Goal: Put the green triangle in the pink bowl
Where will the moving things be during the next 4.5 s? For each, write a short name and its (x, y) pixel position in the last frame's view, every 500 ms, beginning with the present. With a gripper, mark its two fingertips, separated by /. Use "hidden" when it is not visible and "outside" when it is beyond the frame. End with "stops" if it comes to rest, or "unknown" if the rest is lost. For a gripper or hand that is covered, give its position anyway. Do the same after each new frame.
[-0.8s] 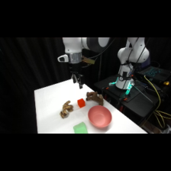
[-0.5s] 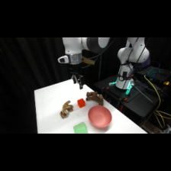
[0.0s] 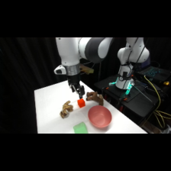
green triangular block: (80, 129) (80, 129) (80, 129) (80, 129) (80, 128) (80, 128) (78, 122) (89, 112) (94, 110) (99, 109)
robot gripper: (73, 92)/(80, 98) (77, 107)/(84, 114) (79, 120)/(86, 127) (77, 126)/(84, 133) (78, 126)/(83, 132) (79, 126)/(83, 130) (77, 118)/(81, 122) (87, 108)/(92, 112) (92, 106)/(97, 110) (97, 105)/(101, 108)

